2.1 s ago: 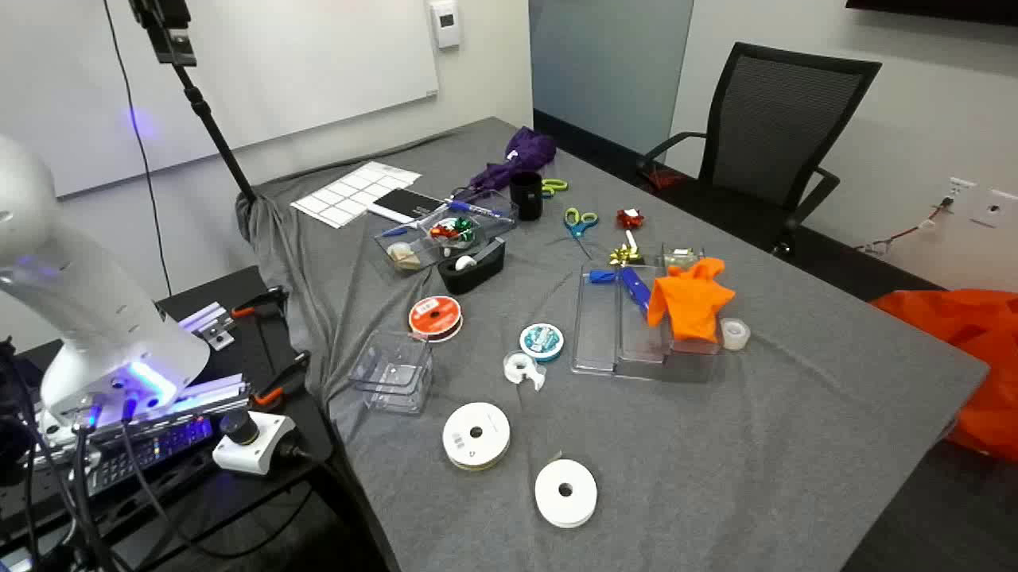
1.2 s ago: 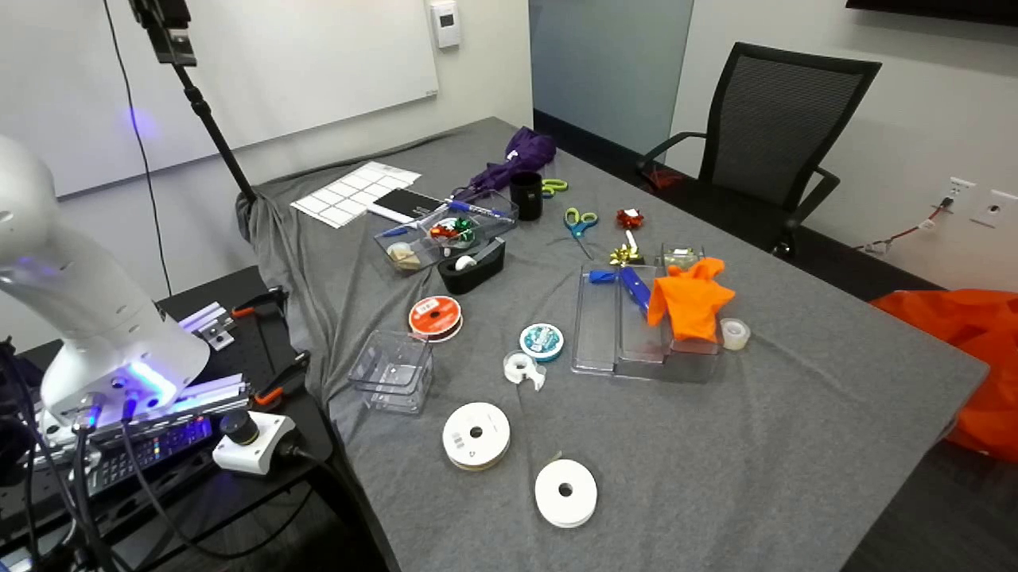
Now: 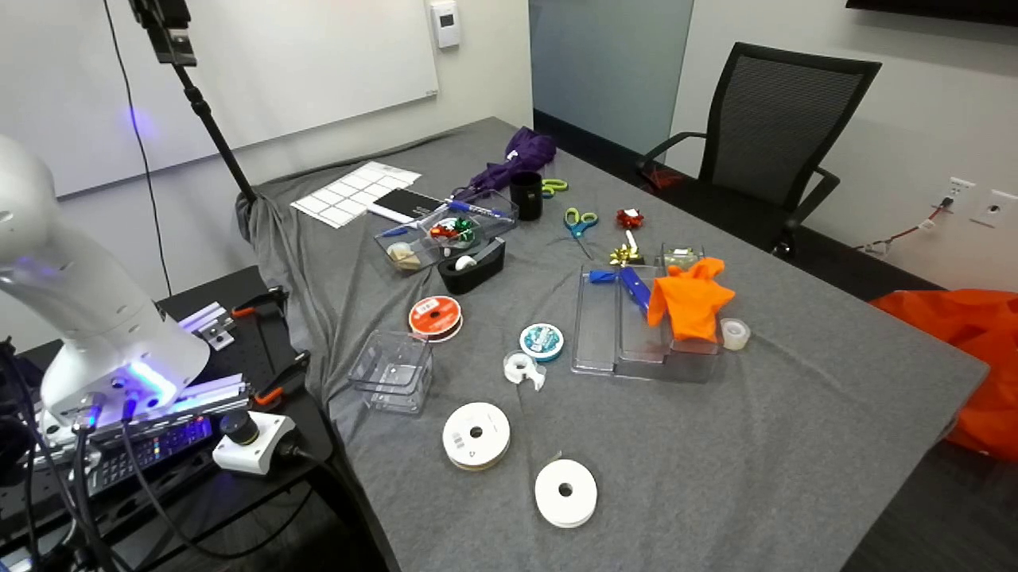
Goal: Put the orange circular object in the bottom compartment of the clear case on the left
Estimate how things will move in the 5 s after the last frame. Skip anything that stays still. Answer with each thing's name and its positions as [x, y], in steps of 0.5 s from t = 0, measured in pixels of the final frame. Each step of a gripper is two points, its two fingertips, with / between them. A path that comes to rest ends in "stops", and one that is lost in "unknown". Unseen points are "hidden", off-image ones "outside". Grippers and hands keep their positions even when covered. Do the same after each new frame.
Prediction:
gripper: [190, 61]/[171, 60] [190, 61]/[171, 60] [190, 61]/[171, 60] [190, 61]/[171, 60] [190, 61]/[171, 60] [190, 61]/[171, 60] [246, 67]/[223, 58] [337, 111]/[308, 91] [356, 168]/[328, 138] [357, 169]/[329, 138] [390, 206]/[364, 171]

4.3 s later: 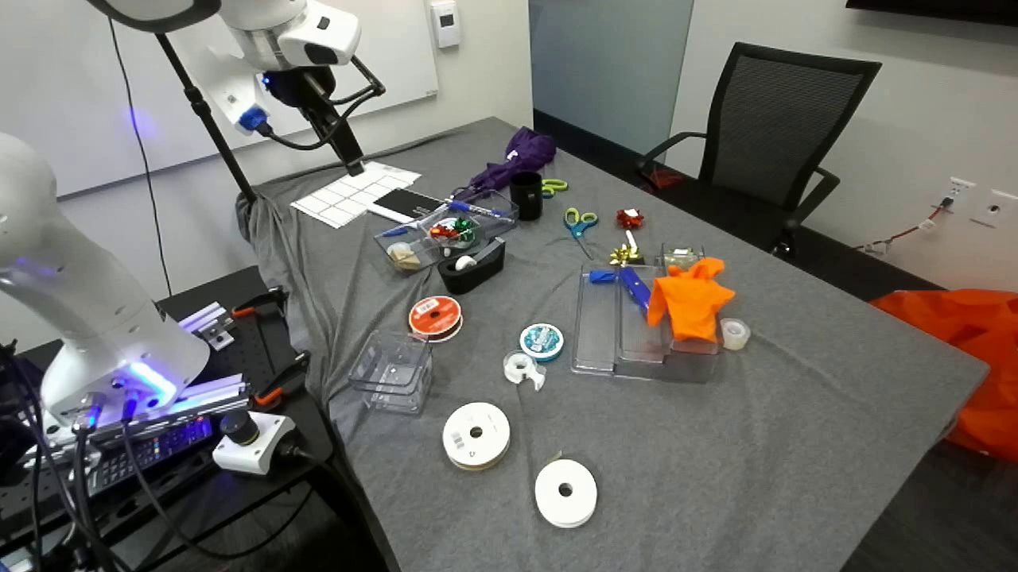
gripper: [358, 171]/[329, 141] [376, 189]/[350, 155] [416, 238]/[388, 202] [443, 303]/[413, 267] [460, 328]/[431, 291] [462, 330]/[432, 296] [463, 330]/[432, 296] [455, 335]/[427, 301] [452, 336]/[430, 308] [447, 328]/[440, 318] [447, 322]/[447, 321]

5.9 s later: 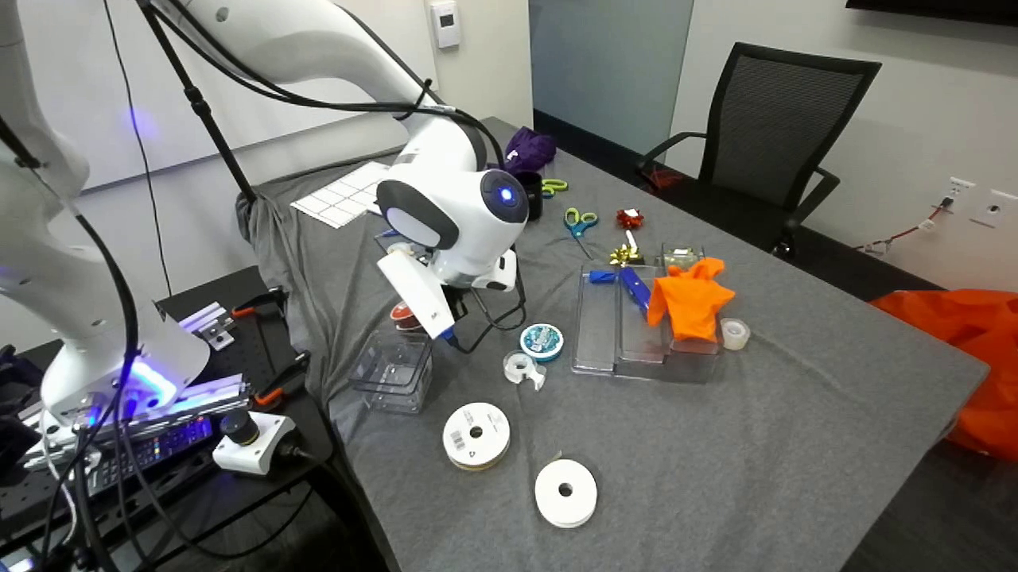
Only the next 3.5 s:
orange ribbon spool: [418, 315] [401, 278] [392, 236] [394, 209] [400, 222] [406, 239] stops
gripper: [428, 310]/[427, 309] [412, 287]/[411, 286] [400, 231]/[399, 230] [404, 208]/[403, 207] [413, 223]/[413, 222] [421, 243]/[420, 233] [433, 257]/[426, 227] [438, 281]/[418, 245]

